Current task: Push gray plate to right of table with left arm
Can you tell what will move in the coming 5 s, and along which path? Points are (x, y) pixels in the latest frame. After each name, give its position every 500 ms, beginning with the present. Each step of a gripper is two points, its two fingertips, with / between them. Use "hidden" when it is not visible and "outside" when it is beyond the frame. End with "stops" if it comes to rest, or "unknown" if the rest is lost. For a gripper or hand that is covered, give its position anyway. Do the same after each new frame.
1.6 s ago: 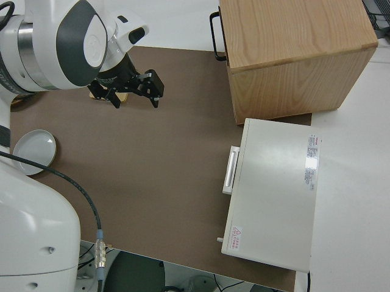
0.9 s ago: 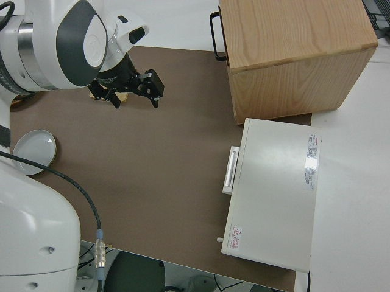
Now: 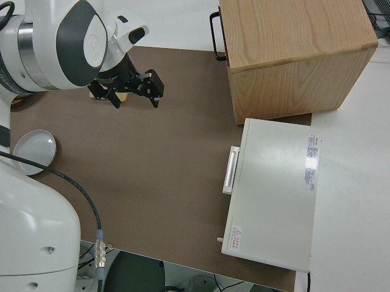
left black gripper: outside outside outside outside outside outside outside (18, 143)/(2, 155) (23, 147)/(5, 161) (28, 149)/(8, 163) (26, 149)/(14, 158)

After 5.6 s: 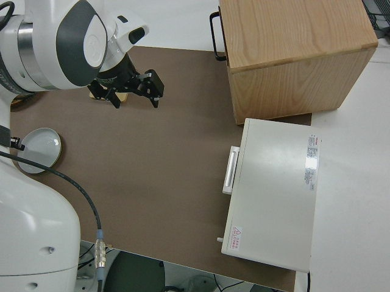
gray plate: (39, 150) (56, 153) (74, 156) (91, 158) (109, 160) (122, 161) (135, 163) (144, 164) stops
left black gripper: (24, 148)/(21, 151) (40, 154)/(37, 157) (56, 160)/(54, 162) (72, 165)/(70, 167) (89, 169)/(87, 171) (103, 172)/(101, 174) (117, 175)/(114, 177) (127, 174)/(120, 179) (126, 166)/(110, 177) (108, 152)/(87, 166) (68, 132)/(49, 146)

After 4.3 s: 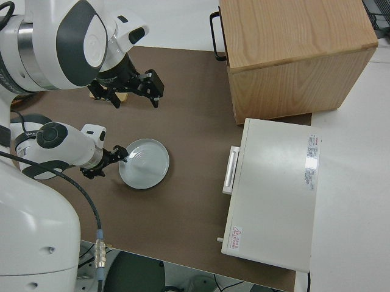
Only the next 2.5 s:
left black gripper: (126, 161)/(104, 176) (87, 142)/(66, 156) (47, 122)/(28, 135) (21, 109)/(3, 122) outside outside

